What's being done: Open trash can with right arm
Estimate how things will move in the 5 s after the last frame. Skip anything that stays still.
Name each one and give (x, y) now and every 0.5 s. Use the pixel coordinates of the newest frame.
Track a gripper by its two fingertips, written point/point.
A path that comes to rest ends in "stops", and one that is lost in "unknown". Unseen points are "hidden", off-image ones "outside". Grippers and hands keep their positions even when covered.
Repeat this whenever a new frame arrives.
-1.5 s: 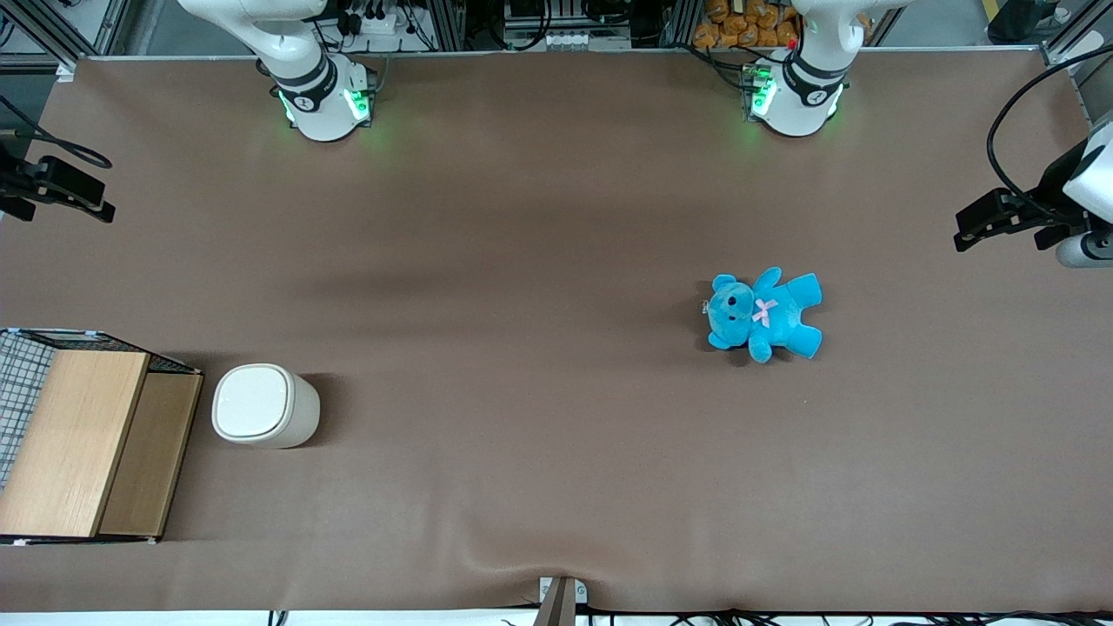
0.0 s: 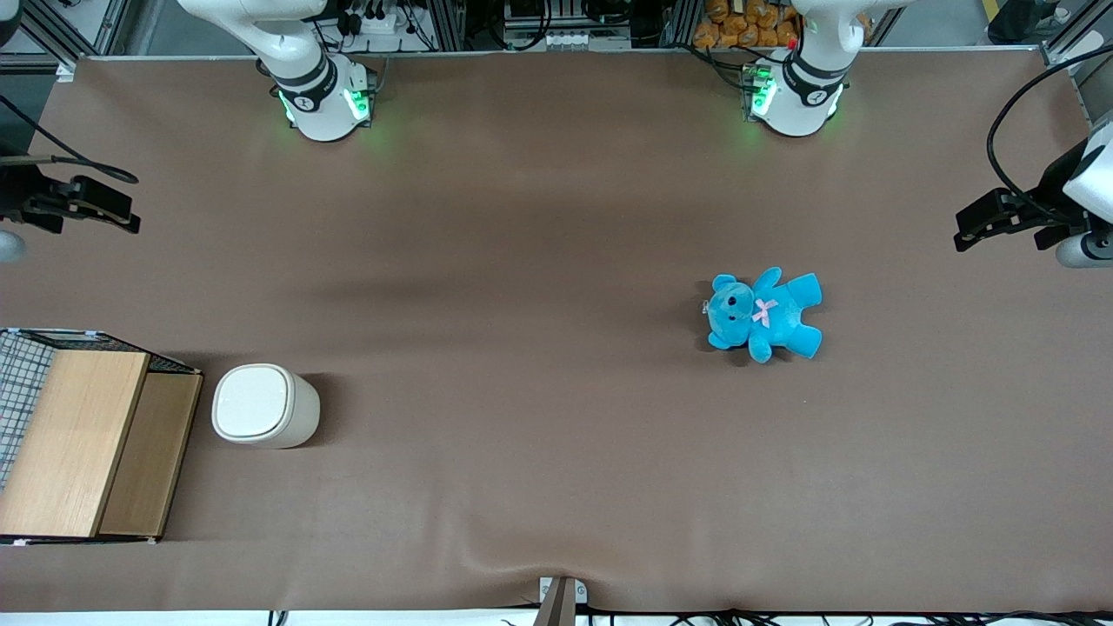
gripper: (67, 228)/(137, 227) (119, 273)/(182, 270) (187, 327)/(209, 325) (209, 358)/(209, 358) (227, 383)/(228, 383) (233, 395)/(233, 395) (225, 402)/(226, 402) stops

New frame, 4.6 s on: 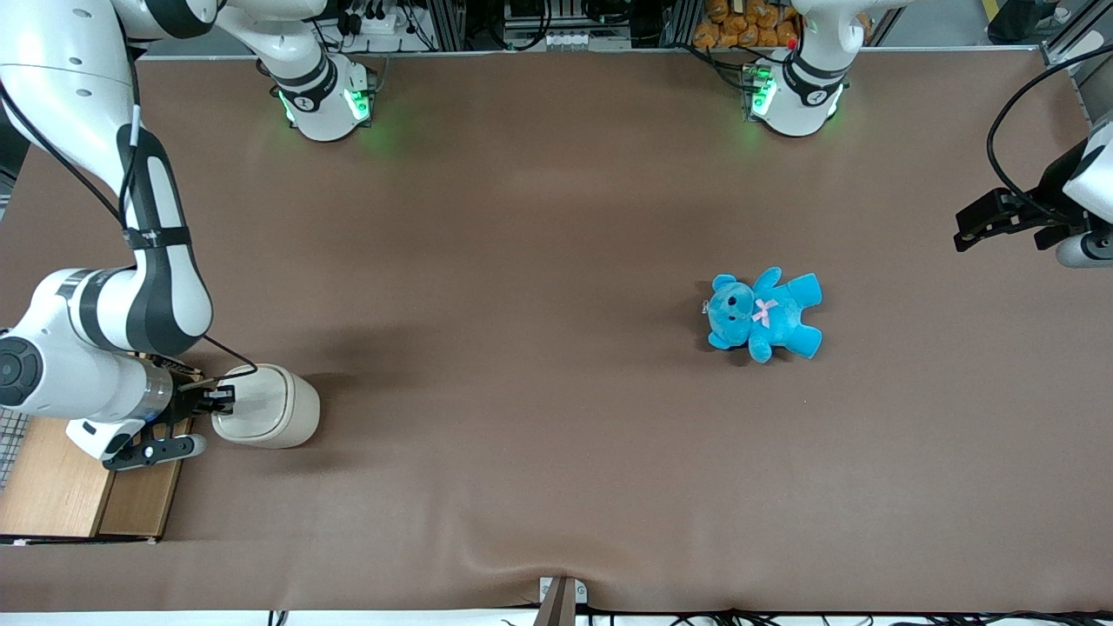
gripper: (229, 409)/(229, 409) (229, 410)/(229, 410) (231, 404)/(232, 404) (228, 391)/(229, 391) (250, 377)/(251, 377) (253, 363)/(267, 364) (186, 331)/(237, 334) (100, 275)/(164, 279) (50, 230)/(118, 237) (59, 195)/(129, 201) (57, 199)/(128, 205)

